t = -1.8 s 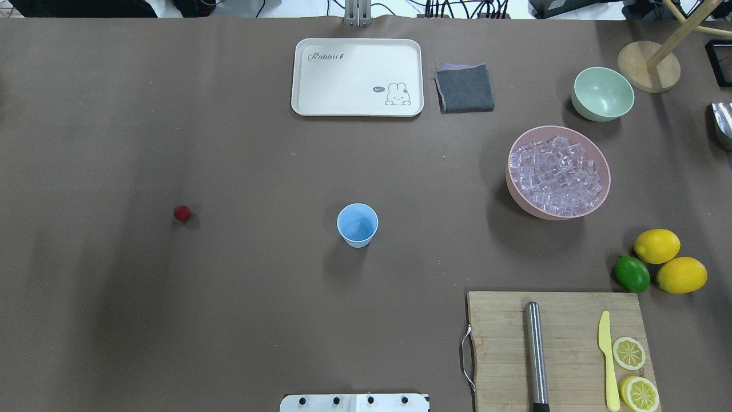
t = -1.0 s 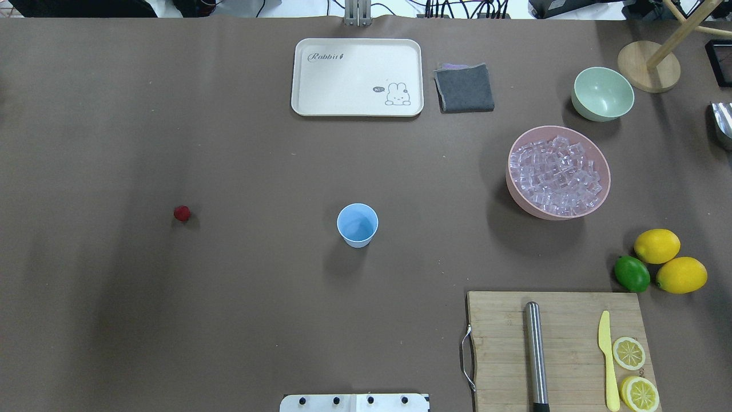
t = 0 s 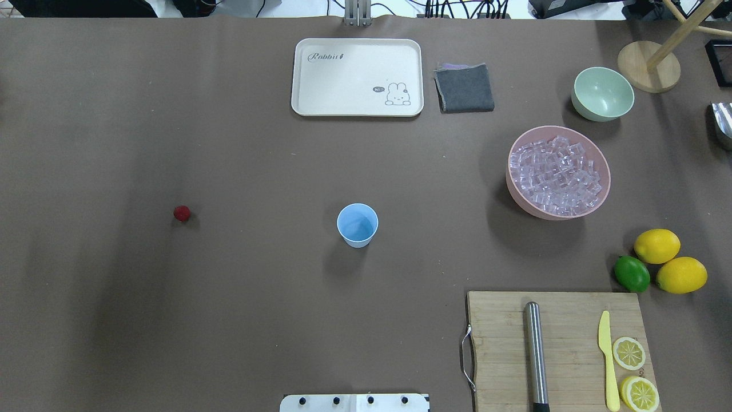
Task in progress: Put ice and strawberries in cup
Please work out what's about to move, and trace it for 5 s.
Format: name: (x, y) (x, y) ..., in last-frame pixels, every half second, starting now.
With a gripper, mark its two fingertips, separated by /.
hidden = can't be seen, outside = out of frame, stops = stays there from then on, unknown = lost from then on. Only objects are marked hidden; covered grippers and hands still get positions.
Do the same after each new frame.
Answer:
robot's right gripper: outside outside outside outside outside outside (718, 130)/outside (643, 134)/(694, 136) (600, 146)/(652, 145) (569, 162)/(619, 157) (557, 169)/(605, 161)

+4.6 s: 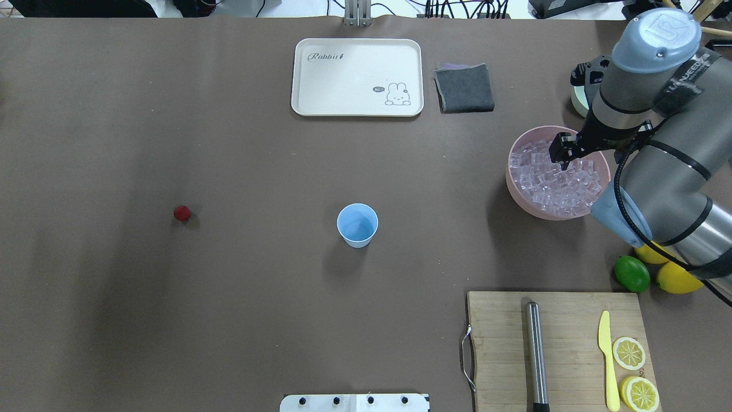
robot's right gripper: (564, 166)/(614, 160) (554, 167)/(601, 158) (553, 170)/(598, 159) (556, 176)/(602, 165) (554, 178)/(599, 167) (556, 182)/(600, 170) (558, 183)/(600, 172) (561, 183)/(598, 173) (563, 183)/(598, 174) (568, 184)/(595, 177) (570, 185)/(597, 178)

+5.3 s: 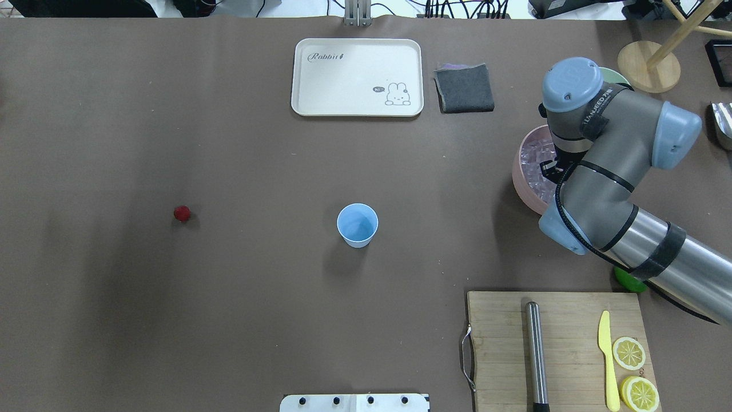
clear ice cube: hidden hidden (566, 152) (546, 145) (476, 153) (411, 181) (386, 202) (372, 218) (366, 223) (361, 229) (357, 233)
robot's right gripper: (574, 183)/(591, 179) (580, 178)/(594, 175) (576, 161)/(592, 158) (544, 146)/(559, 145) (468, 150)/(482, 152) (400, 179)/(414, 182) (370, 207)/(384, 209) (365, 214)/(379, 217) (358, 219)/(372, 221) (350, 218)/(366, 220) (336, 212)/(379, 219)

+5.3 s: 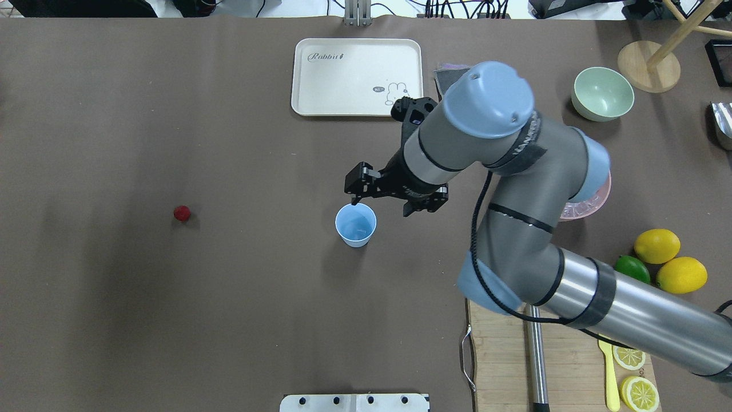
robot's right gripper: (356, 200)/(403, 210) (430, 172)/(475, 183) (486, 166)/(527, 168) (524, 164)/(561, 157) (540, 172)/(573, 158) (539, 181)/(570, 166) (540, 189)/(569, 174) (539, 194)/(567, 180) (535, 198)/(563, 185) (534, 201)/(561, 188) (539, 201)/(552, 194)

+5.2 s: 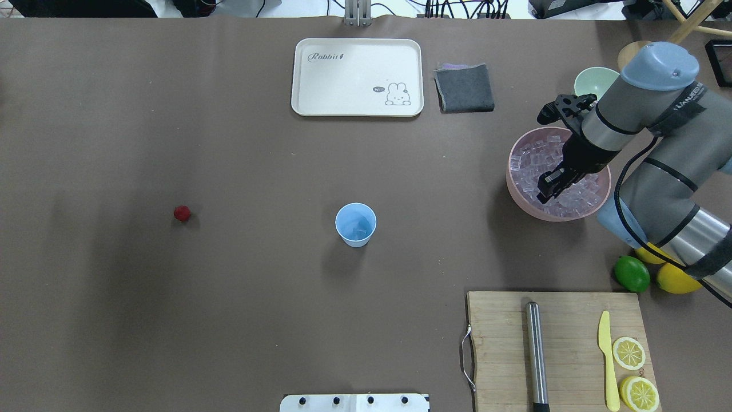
clear ice cube: (546, 200) (540, 187) (519, 160) (465, 154) (394, 189) (359, 218) (359, 227) stops
robot's right gripper: (540, 199)/(548, 195) (535, 185)/(544, 181) (523, 155)/(532, 152) (460, 146)/(471, 145) (386, 184)/(398, 185) (355, 212)/(367, 213) (350, 217)/(370, 218) (340, 204)/(385, 208) (386, 150)/(431, 157) (464, 117)/(504, 122) (541, 109)/(581, 103)

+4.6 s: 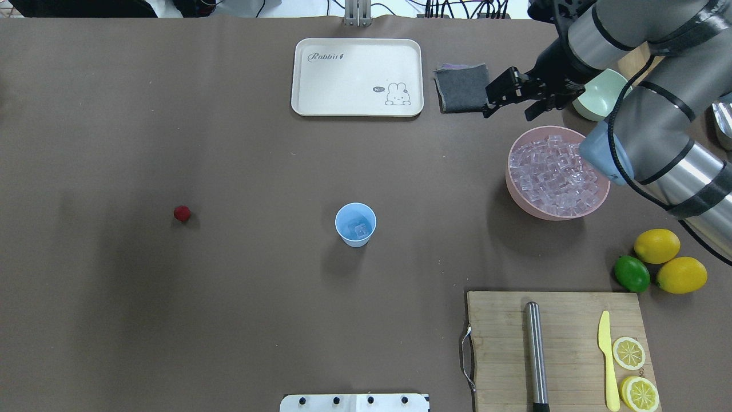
robot's right gripper: (487, 113)/(527, 116) (554, 112)/(595, 104) (559, 138)/(601, 128) (544, 164)/(583, 153) (540, 178)/(572, 167) (545, 183)/(570, 175) (550, 194)/(570, 187) (555, 197)/(576, 190) (555, 198)/(576, 191) (560, 199)/(580, 192) (563, 199)/(578, 193)

